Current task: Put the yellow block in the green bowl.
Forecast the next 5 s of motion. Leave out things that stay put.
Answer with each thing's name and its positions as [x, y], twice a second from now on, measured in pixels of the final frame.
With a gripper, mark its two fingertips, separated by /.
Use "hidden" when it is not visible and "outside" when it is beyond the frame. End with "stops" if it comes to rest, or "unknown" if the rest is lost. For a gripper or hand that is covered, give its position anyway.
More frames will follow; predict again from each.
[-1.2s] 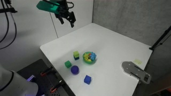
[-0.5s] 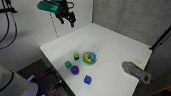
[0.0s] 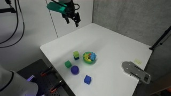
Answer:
yellow-green block: [76, 54] [76, 54] [76, 54] [76, 54] [76, 54] [76, 54] [76, 54] [76, 54] [76, 54] [76, 55] [79, 52]
gripper: [77, 27]/[69, 24] [82, 36]/[75, 32] [81, 41]/[76, 37] [79, 45]/[74, 41] [78, 50]/[74, 46] [77, 54]/[74, 50] [78, 55]/[75, 51] [78, 54]/[75, 50] [78, 56]/[75, 52] [77, 56]/[75, 53] [79, 53]/[77, 51]

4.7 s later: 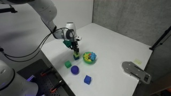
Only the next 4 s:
yellow-green block: [76, 54] [82, 51] [87, 53] stops
gripper: [77, 55]/[75, 53] [82, 52]/[80, 50] [88, 54]/[86, 52] [89, 54]/[87, 52] [89, 54]/[86, 51] [89, 54]/[86, 50] [86, 50]/[83, 46] [83, 48]/[78, 45] [76, 42]/[71, 38]

